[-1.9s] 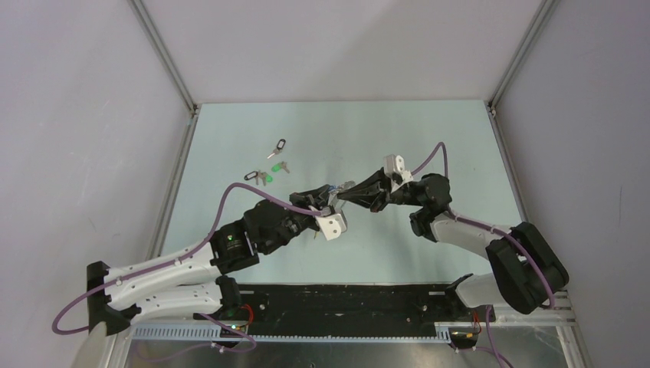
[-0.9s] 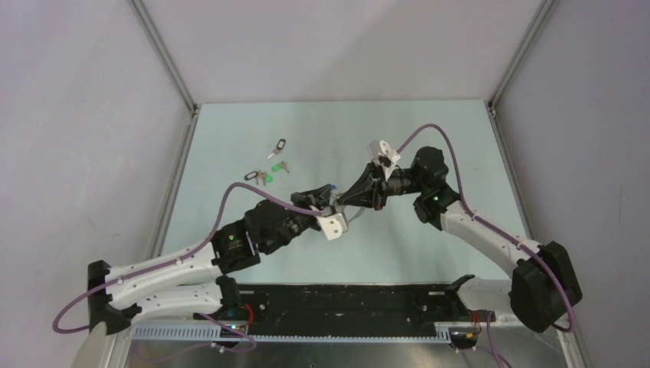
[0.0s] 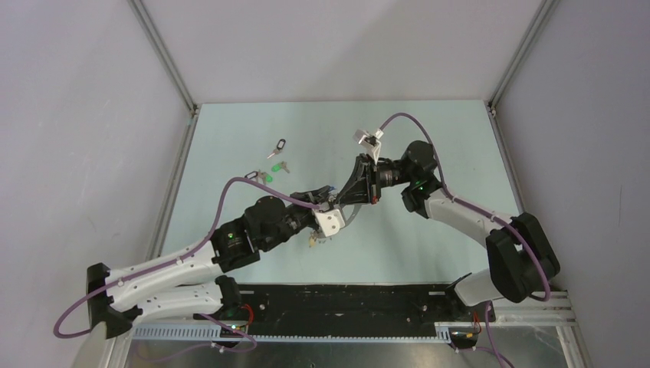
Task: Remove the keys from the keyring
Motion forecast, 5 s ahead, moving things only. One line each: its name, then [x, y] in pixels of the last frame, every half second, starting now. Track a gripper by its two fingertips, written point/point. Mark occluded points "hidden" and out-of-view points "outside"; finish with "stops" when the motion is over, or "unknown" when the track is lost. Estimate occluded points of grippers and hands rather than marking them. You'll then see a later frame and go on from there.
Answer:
large metal keyring with tagged keys: [341, 211] [334, 211] [333, 209] [337, 202] [335, 203] [334, 200] stops
robot's right gripper: [333, 202]/[333, 202] [331, 201]/[331, 201] [329, 199]/[329, 199] [334, 191]/[334, 189] [351, 192]/[354, 182] [355, 189]/[370, 171] [351, 191]/[364, 174] [334, 196]/[344, 180] [329, 192]/[338, 180] [327, 188]/[336, 177] [325, 187]/[329, 182]

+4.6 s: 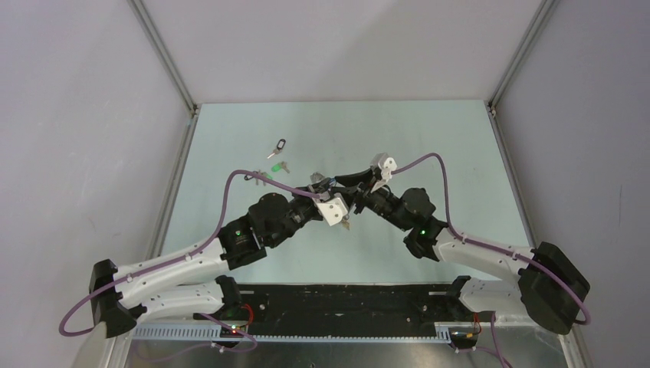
robot's right gripper: [326, 187]/[334, 177] [325, 188]/[329, 182] [328, 194]/[331, 187] [330, 206]/[340, 184] [331, 200]/[340, 186] [339, 204]/[345, 190] [342, 198]/[348, 184] [334, 193]/[342, 180] [330, 190]/[336, 182] [329, 187]/[331, 185] [328, 190]/[331, 187]

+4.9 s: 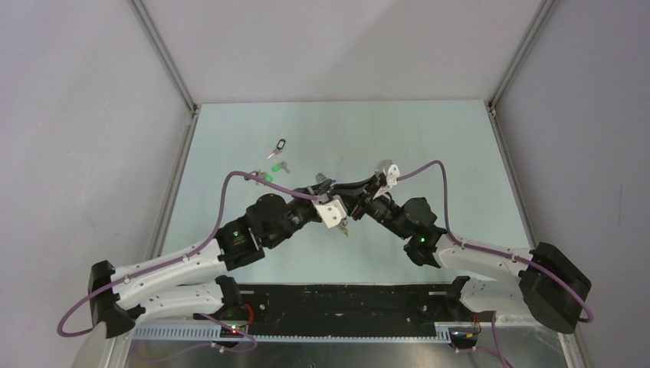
robot's right gripper: [328, 189]/[330, 186] [329, 198]/[332, 193] [330, 204]/[341, 185] [331, 190]/[340, 182] [326, 185]/[333, 180] [326, 184]/[330, 181] [327, 197]/[330, 191] [324, 209]/[334, 189] [333, 197]/[344, 183] [327, 200]/[337, 188] [328, 195]/[339, 185]

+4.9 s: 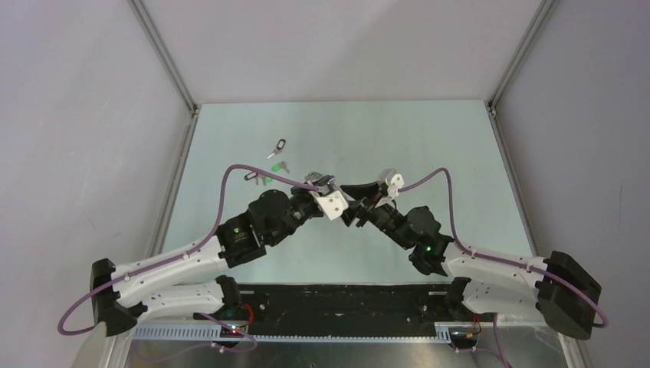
robot's right gripper: [329, 197]/[340, 186] [325, 191]/[336, 180] [327, 185]/[330, 182] [324, 193]/[334, 180] [326, 187]/[336, 174] [325, 185]/[328, 180] [329, 193]/[332, 187] [326, 206]/[334, 190] [333, 193]/[351, 172] [330, 190]/[338, 181] [329, 184]/[335, 179]

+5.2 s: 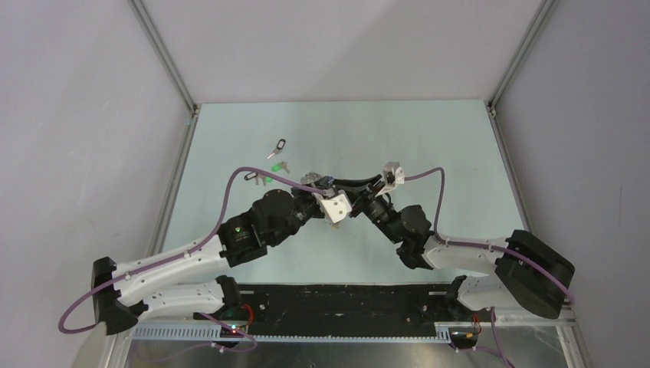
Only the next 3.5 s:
large metal keyring with tagged keys: [323, 195] [325, 196] [334, 215] [361, 190] [385, 183] [401, 175] [398, 147] [403, 138]
key with blue head: [329, 180] [329, 180] [331, 178] hidden hidden [274, 162] stops
robot's left gripper: [330, 179]/[330, 179] [331, 179]/[331, 179] [331, 178]/[331, 178] [320, 152]/[320, 152] [283, 138]/[283, 138] [266, 158]/[288, 147] [236, 138]/[261, 126] [206, 160]/[235, 149]
robot's right gripper: [327, 183]/[333, 179] [326, 185]/[329, 182] [320, 212]/[322, 205] [361, 184]/[366, 179] [392, 172]/[398, 168] [402, 157]/[407, 156] [414, 119]/[438, 122] [459, 122]/[489, 128]

